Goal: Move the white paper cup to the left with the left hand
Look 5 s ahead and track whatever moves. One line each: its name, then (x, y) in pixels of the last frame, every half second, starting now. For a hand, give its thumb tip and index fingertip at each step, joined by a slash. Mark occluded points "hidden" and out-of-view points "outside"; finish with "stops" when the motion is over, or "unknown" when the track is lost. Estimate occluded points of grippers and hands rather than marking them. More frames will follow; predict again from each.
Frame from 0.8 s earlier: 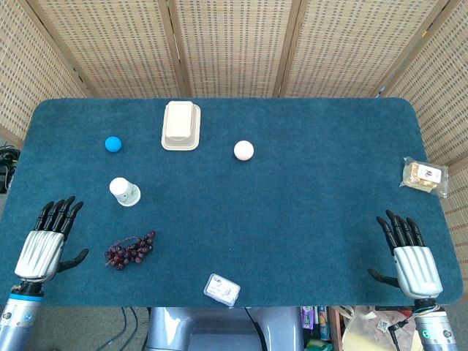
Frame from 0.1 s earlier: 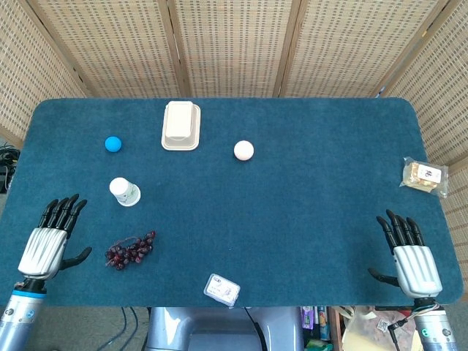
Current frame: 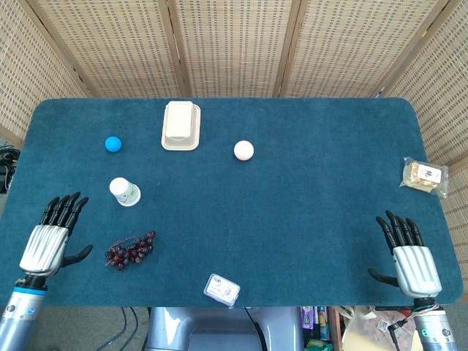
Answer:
left robot hand: (91, 246)/(87, 199) (91, 220)/(90, 170) (94, 204)/(96, 172) (101, 199)/(103, 170) (107, 198)/(109, 166) (110, 200)/(112, 167) (113, 201)/(116, 169) (118, 200)/(120, 172) (118, 198)/(119, 177) (118, 195)/(118, 175) (117, 191)/(117, 169)

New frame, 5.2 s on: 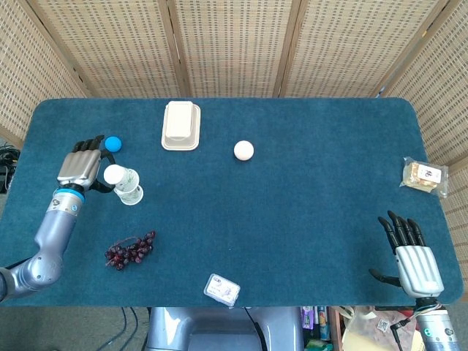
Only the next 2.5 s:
white paper cup: (122, 178) (98, 180) (79, 188) (88, 196) (94, 199) (94, 200)
left robot hand: (114, 186)/(114, 165) (88, 188)/(89, 164) (69, 194)/(70, 173) (79, 201)/(79, 180) (85, 203)/(85, 167) (89, 201)/(88, 154)

